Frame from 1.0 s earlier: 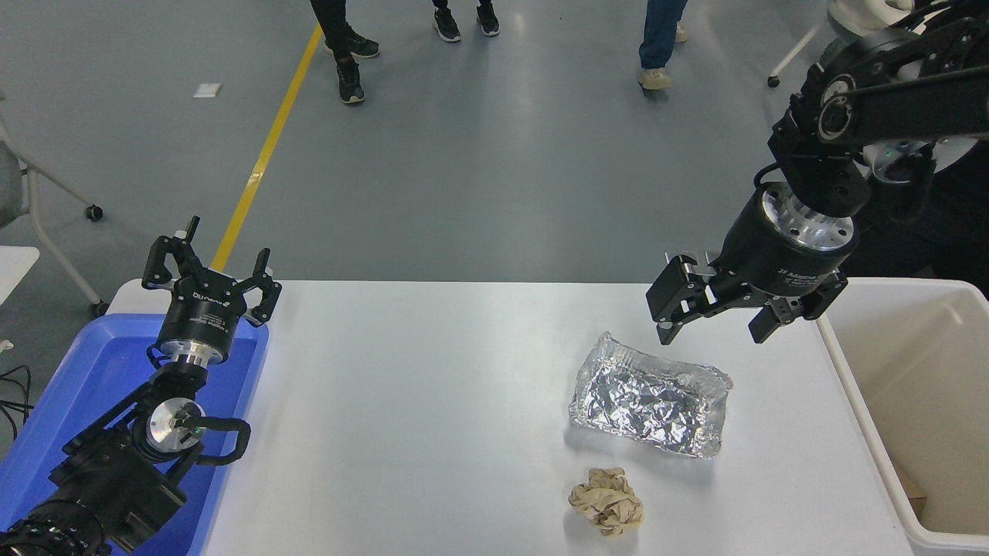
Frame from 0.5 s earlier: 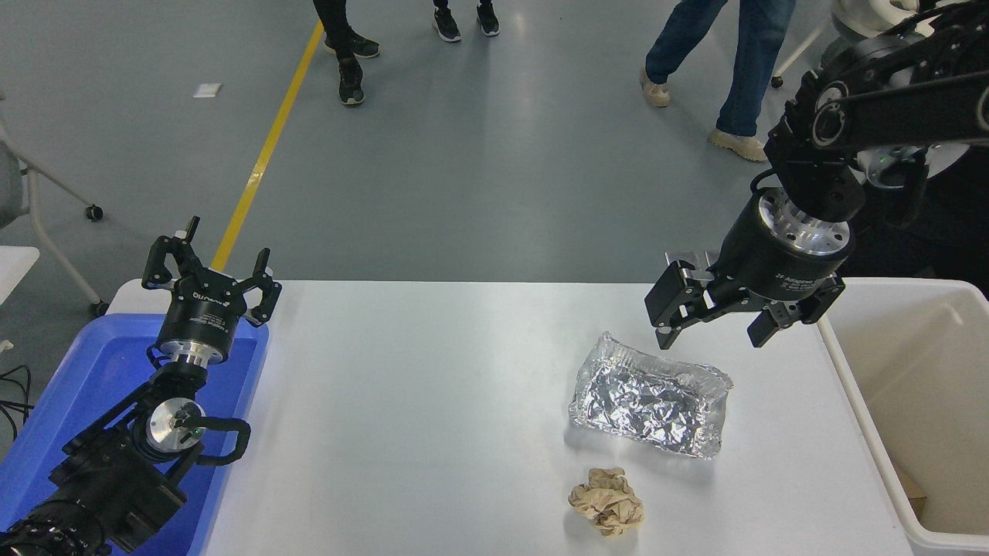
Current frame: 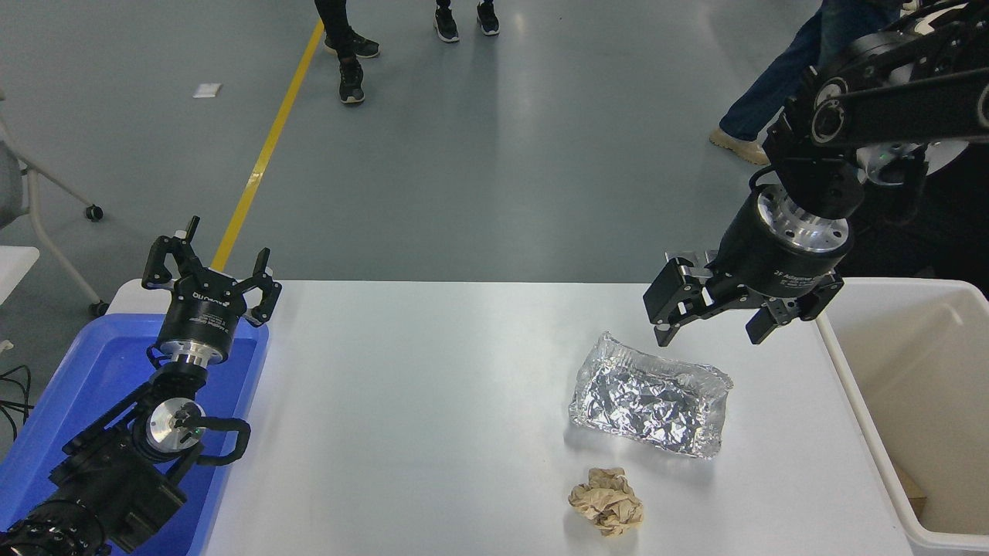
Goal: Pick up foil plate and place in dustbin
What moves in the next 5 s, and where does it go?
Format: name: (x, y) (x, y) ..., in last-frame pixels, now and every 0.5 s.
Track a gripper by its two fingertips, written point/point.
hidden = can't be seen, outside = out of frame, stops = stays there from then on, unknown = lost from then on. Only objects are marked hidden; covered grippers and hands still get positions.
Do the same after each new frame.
crumpled foil plate: (649, 398) (649, 398) (649, 398) (649, 398) (649, 398) (649, 398) (649, 398) (649, 398) (668, 412) (669, 364) (676, 299)
robot's right gripper: (673, 340)/(758, 337) (673, 332)/(758, 330) (684, 315)/(770, 315) (699, 337)/(783, 340) (711, 358)/(782, 368) (713, 390)/(777, 406) (708, 411)/(762, 427) (732, 420)/(732, 420) (733, 414)/(733, 414) (743, 363)/(743, 363) (753, 292)/(753, 292)

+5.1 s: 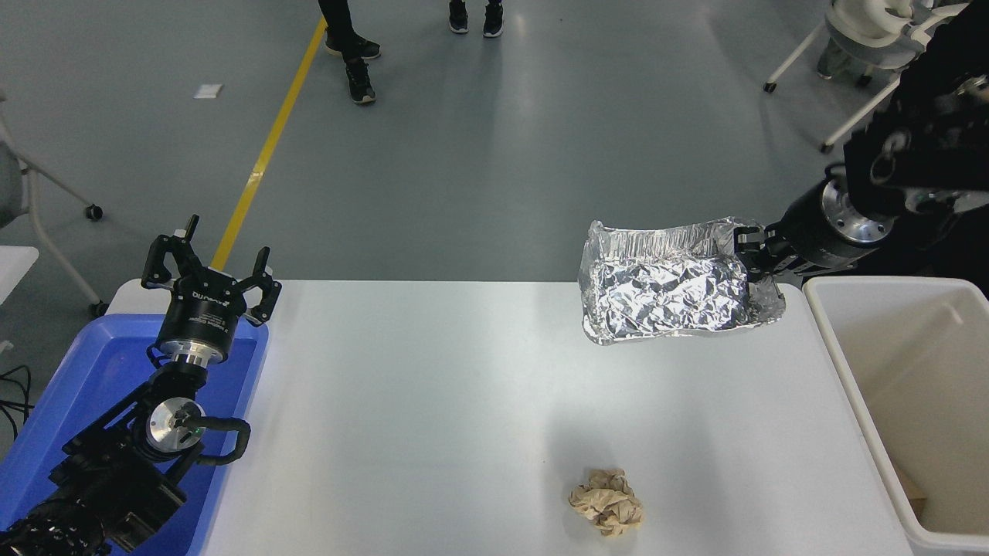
crumpled foil plate: (678, 283) (691, 220) (712, 196) (798, 179) (934, 227) (963, 325) (954, 386) (927, 443) hidden hidden hidden
robot's right gripper: (760, 277)/(760, 277) (780, 210)/(780, 210) (789, 198)/(789, 198) (917, 178)/(917, 178) outside outside outside outside (923, 224)/(969, 274) (755, 154)/(811, 186) (704, 234)/(779, 250)

